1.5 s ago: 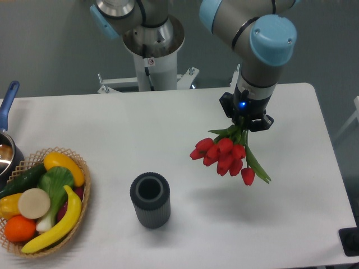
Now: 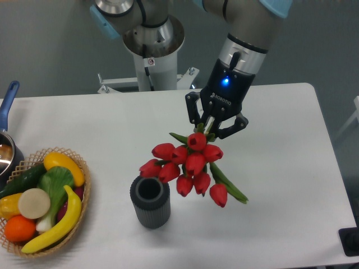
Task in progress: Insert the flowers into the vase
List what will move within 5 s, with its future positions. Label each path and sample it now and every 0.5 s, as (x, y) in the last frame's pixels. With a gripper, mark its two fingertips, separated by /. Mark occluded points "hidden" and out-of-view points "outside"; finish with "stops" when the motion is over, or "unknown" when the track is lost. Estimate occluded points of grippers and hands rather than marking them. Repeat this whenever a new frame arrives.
red tulip bouquet: (192, 166) (176, 171) (176, 177) (167, 176) (159, 173) (155, 172) (150, 173) (142, 173) (135, 172) (135, 174) (136, 175)
gripper: (201, 148)/(200, 147) (184, 159)/(183, 157) (182, 170)/(180, 168) (171, 181)/(168, 178) (159, 174)/(156, 171) (159, 178)/(155, 174) (154, 178)/(151, 174) (149, 180)/(146, 176) (141, 179)/(138, 174) (140, 179)/(134, 172) (147, 187)/(134, 168)

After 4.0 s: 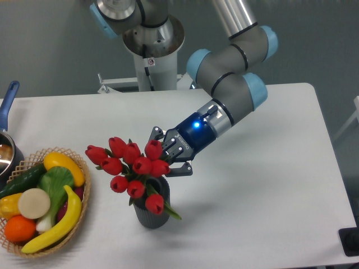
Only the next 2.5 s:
gripper: (141, 179)/(138, 174) (140, 179)/(134, 172) (147, 187)/(134, 168) (160, 183)/(139, 158) (186, 161)/(159, 139) (216, 142)/(186, 126)

